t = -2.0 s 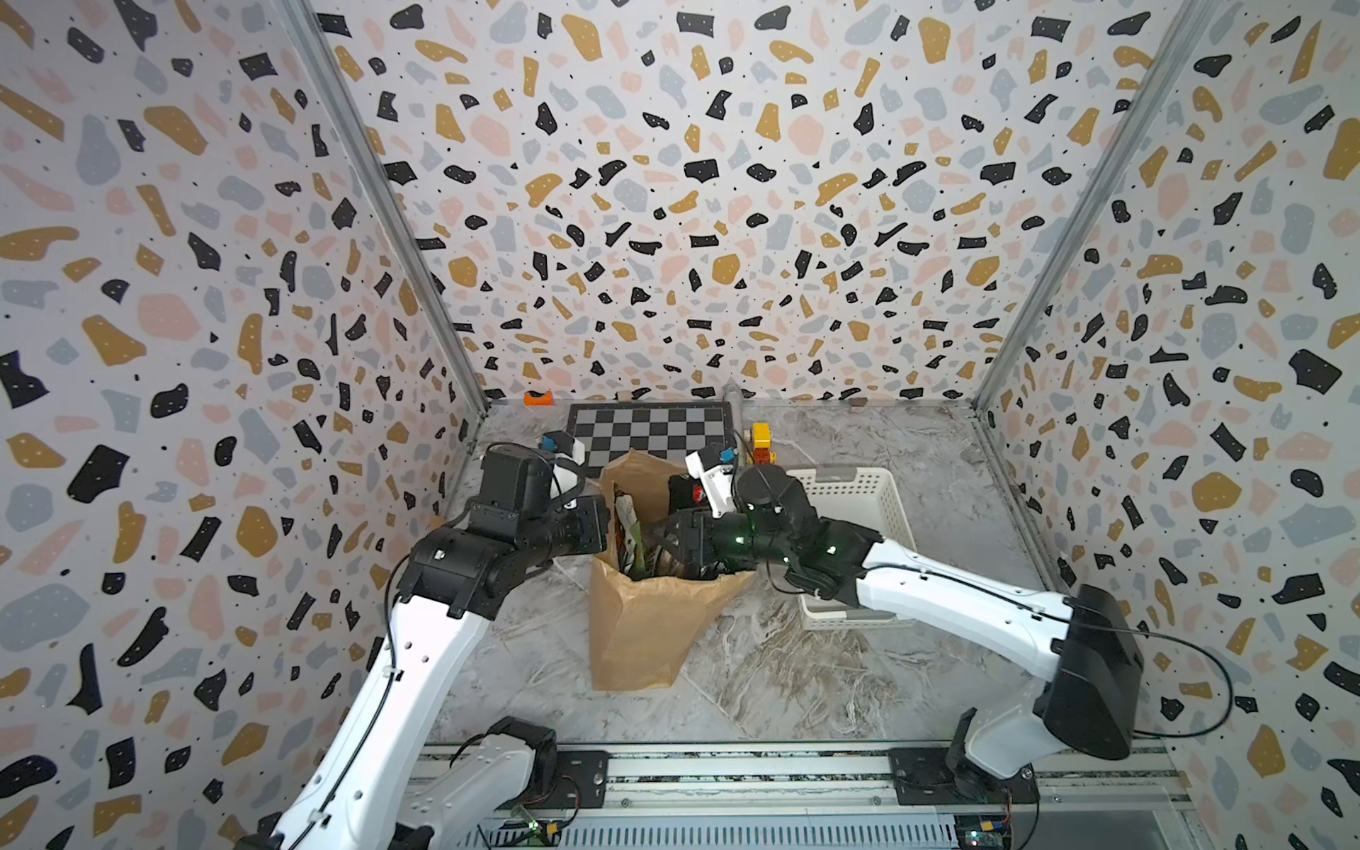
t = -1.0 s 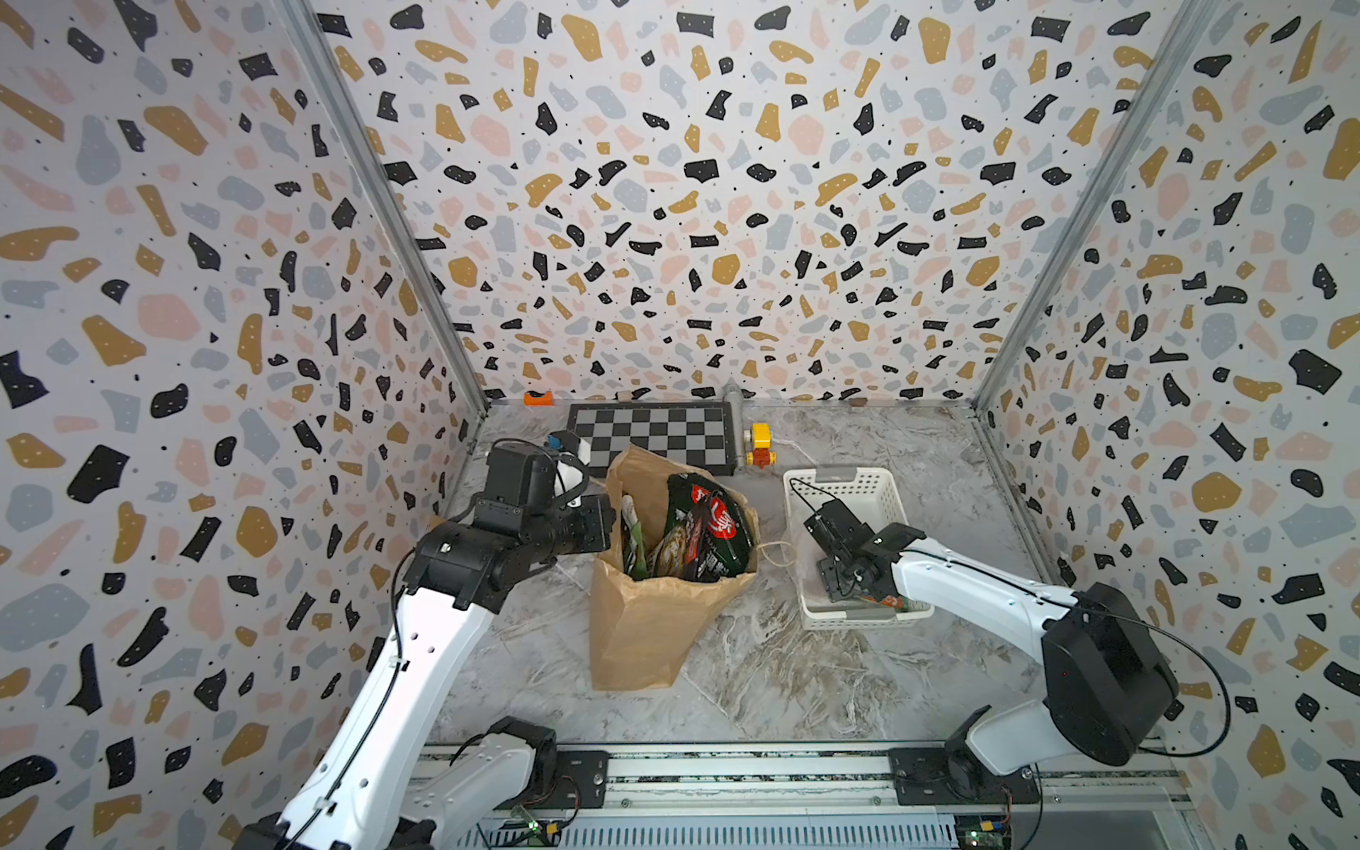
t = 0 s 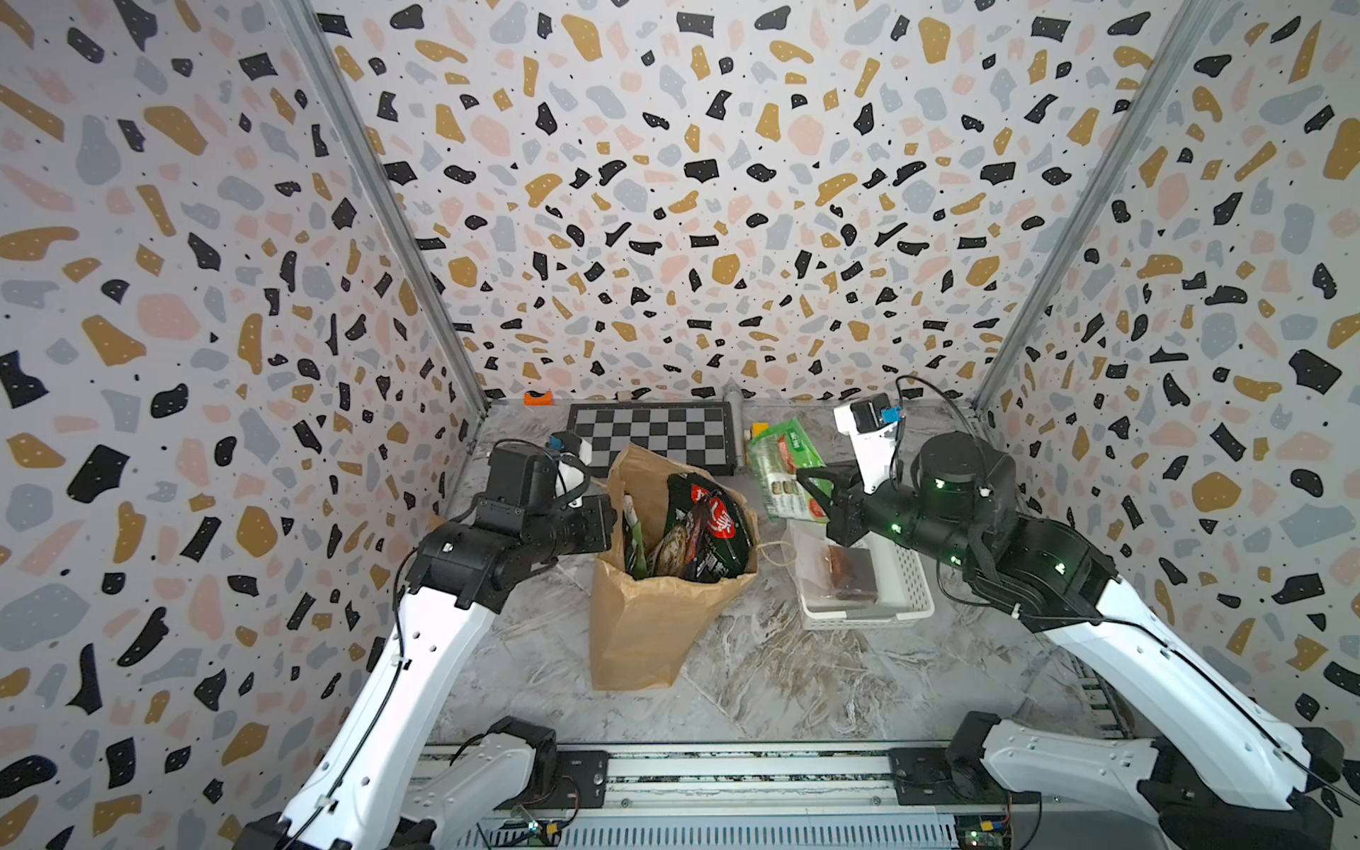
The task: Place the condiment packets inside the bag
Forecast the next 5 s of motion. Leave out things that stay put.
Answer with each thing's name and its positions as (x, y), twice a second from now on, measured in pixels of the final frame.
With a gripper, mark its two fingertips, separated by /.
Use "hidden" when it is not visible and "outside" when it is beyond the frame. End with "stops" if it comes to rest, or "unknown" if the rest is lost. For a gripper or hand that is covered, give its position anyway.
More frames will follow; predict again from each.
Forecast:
green condiment packet: (786, 470) (673, 499) (663, 542) (664, 552) stops
clear packet with red label: (844, 572) (844, 572) (844, 572) (844, 572) (842, 572) (839, 572) (839, 538) (776, 483) (692, 500) (668, 494) (669, 490)
left gripper: (614, 518)/(614, 527) (614, 518)/(614, 527) (614, 518)/(614, 527) (614, 518)/(614, 527) (614, 518)/(614, 527) (614, 518)/(614, 527) (614, 518)/(614, 527) (613, 521)/(613, 530) (609, 526)/(609, 535) (606, 514)/(605, 537) (642, 493)/(629, 534)
right gripper: (799, 474)/(803, 484) (675, 496)/(678, 504) (671, 536)/(676, 549) (741, 535)/(753, 565) (795, 582)/(809, 611) (790, 570)/(800, 592) (834, 534)/(841, 550) (800, 453)/(804, 463) (704, 434)/(708, 442) (676, 441)/(680, 450) (675, 442)/(680, 451)

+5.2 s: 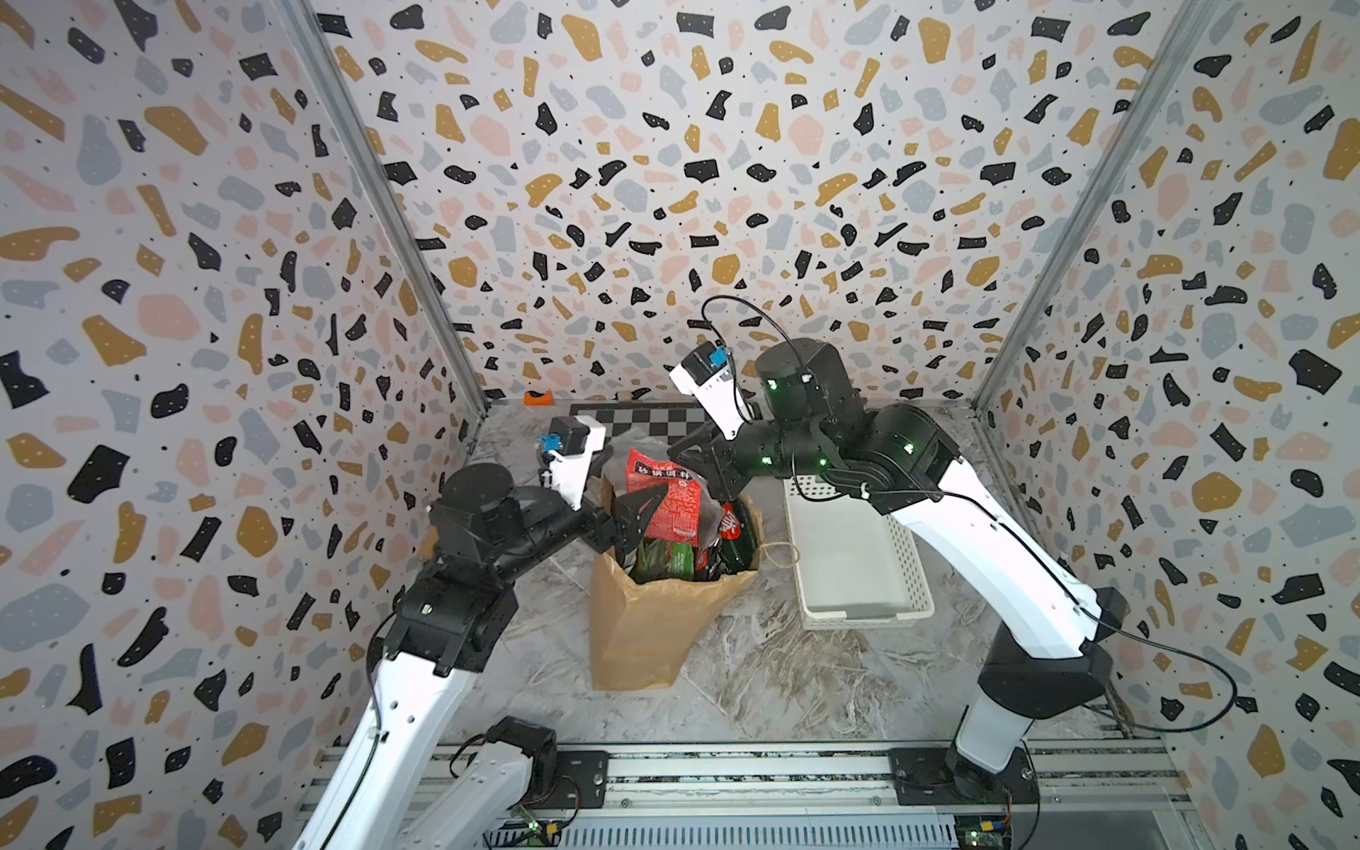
clear packet with red label: (667, 497) (684, 514) (684, 531) (693, 542) (692, 529) (691, 516) (682, 490) (646, 503) (630, 518) (628, 526) (628, 529)
left gripper: (665, 487)/(644, 533) (682, 497)/(644, 548) (686, 518)/(640, 569) (693, 508)/(644, 559) (658, 503)/(627, 547) (622, 498)/(610, 534) (601, 512)/(599, 534) (597, 524)/(597, 536) stops
right gripper: (669, 448)/(674, 457) (684, 476)/(688, 484) (699, 489)/(703, 497) (699, 489)/(703, 497) (698, 490)/(703, 499) (698, 490)/(703, 501) (686, 484)/(690, 495) (644, 501)/(649, 512) (644, 518)/(650, 534) (697, 511)/(703, 541) (732, 519)/(737, 543)

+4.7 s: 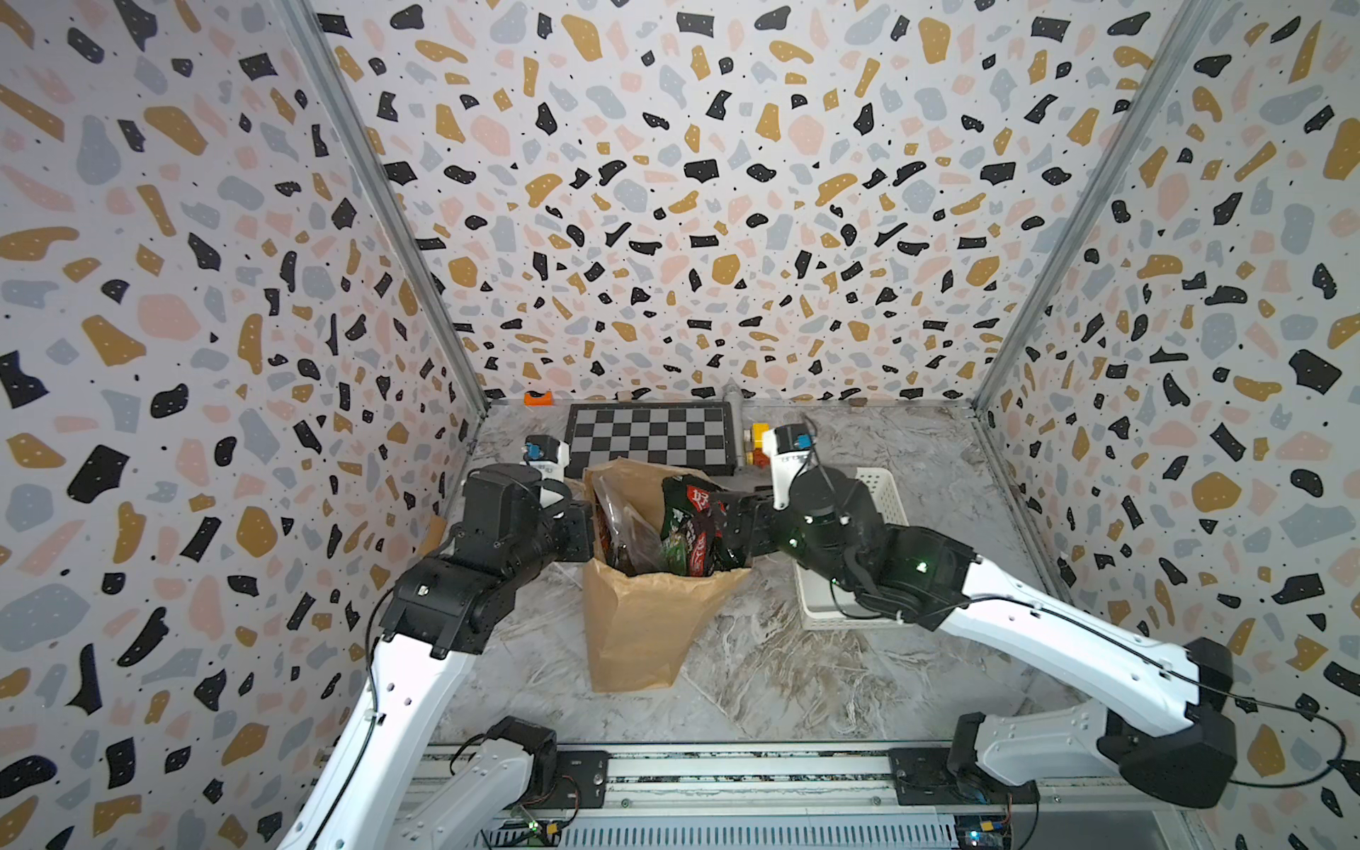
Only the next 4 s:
brown paper bag: (659, 572) (661, 572) (667, 555) (707, 535) stops
green condiment packet: (674, 550) (674, 550) (678, 544) (718, 524) stops
clear packet with red label: (627, 529) (629, 529) (631, 525) (666, 498) stops
black and red packet: (699, 523) (706, 523) (703, 510) (732, 495) (744, 493) stops
left gripper: (593, 527)/(593, 538) (595, 525)/(595, 535) (606, 508)/(606, 518) (630, 484)/(630, 501) (622, 485)/(620, 519) (603, 539)/(603, 574) stops
right gripper: (718, 508)/(725, 544) (742, 527)/(746, 542) (742, 504)/(746, 516) (765, 483)/(770, 501) (806, 477)/(814, 516) (905, 528)/(907, 564) (883, 553)/(887, 583) (884, 536)/(887, 565) (888, 533)/(890, 561)

